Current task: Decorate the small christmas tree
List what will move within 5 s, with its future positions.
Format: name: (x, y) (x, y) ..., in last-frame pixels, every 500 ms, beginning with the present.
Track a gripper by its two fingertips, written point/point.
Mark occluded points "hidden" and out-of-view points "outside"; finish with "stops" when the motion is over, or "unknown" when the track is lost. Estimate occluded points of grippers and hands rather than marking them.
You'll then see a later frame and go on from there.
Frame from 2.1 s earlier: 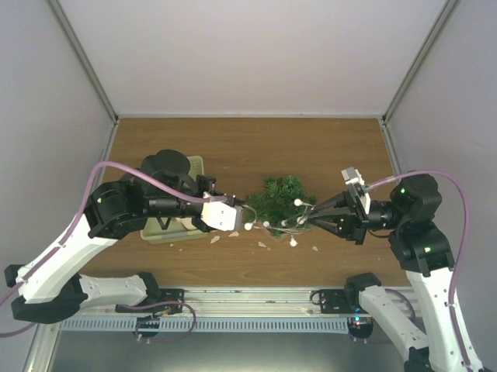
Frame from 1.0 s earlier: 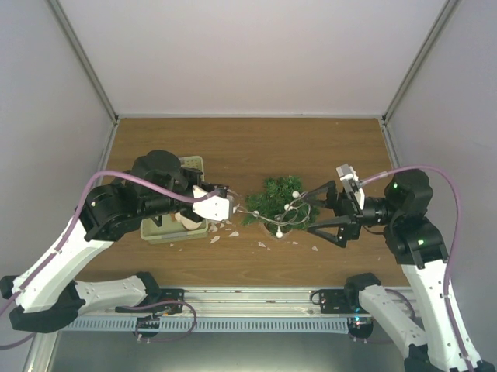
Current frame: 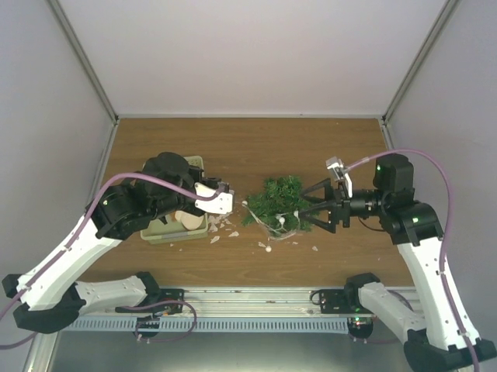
white bulb string lights: (269, 223) (263, 217) (251, 210) (247, 209) (249, 202) (250, 194) (250, 188) (254, 183) (262, 179) (274, 178) (279, 181)
robot's left gripper: (219, 180)/(219, 180) (213, 159)/(213, 159) (213, 154)/(213, 154) (205, 141)/(205, 141) (210, 132)/(210, 133) (204, 115)/(204, 116) (216, 105)/(216, 105) (231, 75)/(231, 75) (264, 75)/(264, 75) (298, 81)/(298, 82) (316, 105)/(316, 105)
robot's right gripper: (299, 214)/(300, 195) (300, 212)/(300, 193) (299, 210)/(301, 191) (298, 209)/(301, 190) (298, 208)/(302, 189) (297, 206)/(304, 187) (297, 205)/(304, 186) (298, 200)/(309, 181) (320, 164)/(349, 152) (318, 157)/(349, 144) (311, 146)/(336, 132)

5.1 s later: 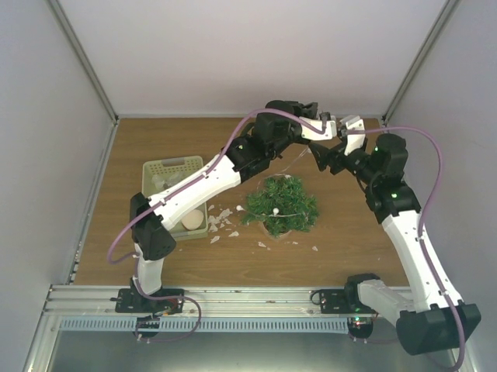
robot's left gripper: (317, 106)/(317, 106) (321, 119)/(321, 119) (320, 118)/(320, 118) (319, 125)/(319, 126) (321, 128)/(321, 128) (312, 115)/(312, 115) (313, 128)/(313, 128) (312, 129)/(312, 131) (304, 149)/(304, 150) (300, 162)/(300, 165) (298, 159)/(298, 170)
robot's right gripper: (310, 143)/(335, 130) (311, 138)/(334, 125) (309, 139)/(332, 125) (309, 146)/(331, 133) (312, 157)/(335, 144) (313, 163)/(337, 150) (310, 151)/(332, 139) (317, 143)/(321, 141) (314, 157)/(317, 153) (309, 173)/(312, 170) (307, 170)/(309, 166)

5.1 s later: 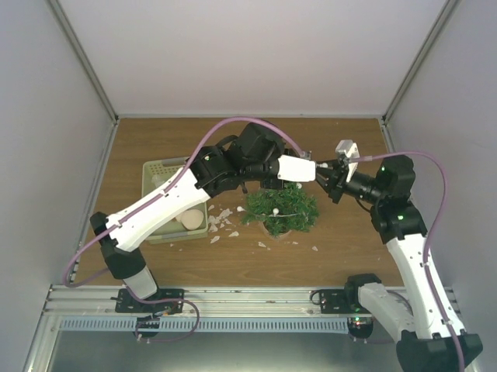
robot's left gripper: (298, 159)/(298, 171) (288, 136)/(293, 161) (275, 141)/(282, 164) (283, 154)/(288, 170) (290, 165)/(292, 172) (293, 161)/(294, 168) (293, 163)/(294, 164) (294, 161)/(295, 166) (290, 151)/(295, 172) (292, 155)/(294, 163) (292, 144)/(293, 148)
robot's right gripper: (307, 168)/(309, 165) (307, 159)/(310, 156) (308, 155)/(311, 151) stops

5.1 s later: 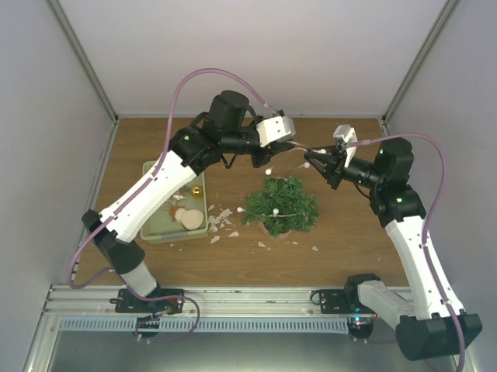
white bulb string lights: (278, 182) (281, 190) (281, 193) (281, 193) (282, 192) (282, 191) (281, 193) (282, 199) (282, 204) (281, 208) (281, 212)
robot's left gripper: (292, 143)/(293, 147) (274, 165)/(275, 169) (274, 175)/(276, 191) (280, 169)/(283, 189) (295, 178)/(295, 182) (292, 173)/(293, 173) (286, 187)/(286, 187) (278, 205)/(277, 205) (283, 219)/(283, 219) (285, 226)/(285, 226) (288, 233)/(288, 233)
robot's right gripper: (305, 155)/(308, 152) (308, 169)/(310, 165) (305, 175)/(307, 171) (305, 175)/(306, 171) (304, 176)/(306, 172) (304, 175)/(306, 171) (304, 174)/(305, 170) (303, 182)/(305, 178) (303, 193)/(310, 178) (315, 183)/(336, 168) (324, 174)/(351, 166)

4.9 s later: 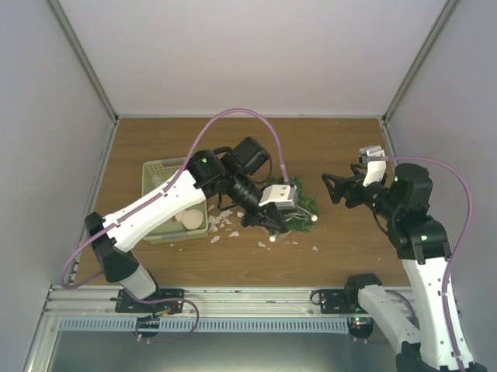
robot's left gripper: (286, 231)/(286, 231) (293, 250)/(293, 250) (289, 250)/(288, 257) (288, 247)/(284, 267) (285, 253)/(277, 280) (274, 239)/(269, 269) (267, 216)/(262, 251) (255, 187)/(252, 227) (207, 133)/(226, 169) (159, 113)/(189, 132) (149, 136)/(175, 149)
robot's right gripper: (323, 175)/(351, 166) (324, 173)/(352, 165) (323, 172)/(352, 164) (322, 172)/(352, 164) (321, 173)/(350, 165) (321, 173)/(349, 165) (320, 173)/(349, 165) (321, 170)/(350, 162) (342, 141)/(379, 134) (336, 126)/(372, 118) (342, 112)/(375, 106)

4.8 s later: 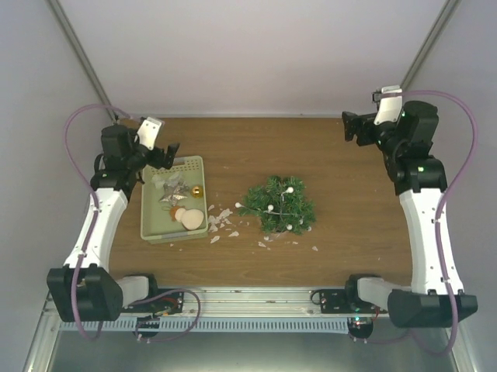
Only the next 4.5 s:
robot's left gripper: (149, 132)/(177, 144) (157, 147)/(179, 163) (157, 157)/(177, 172) (160, 164)/(178, 178) (159, 165)/(175, 179) (150, 168)/(162, 181) (151, 183)/(158, 192) (154, 188)/(154, 188) (153, 160)/(153, 160) (158, 169)/(165, 177)
robot's right gripper: (344, 114)/(378, 108) (337, 114)/(368, 108) (334, 118)/(365, 112) (332, 120)/(362, 114) (332, 122)/(361, 116) stops

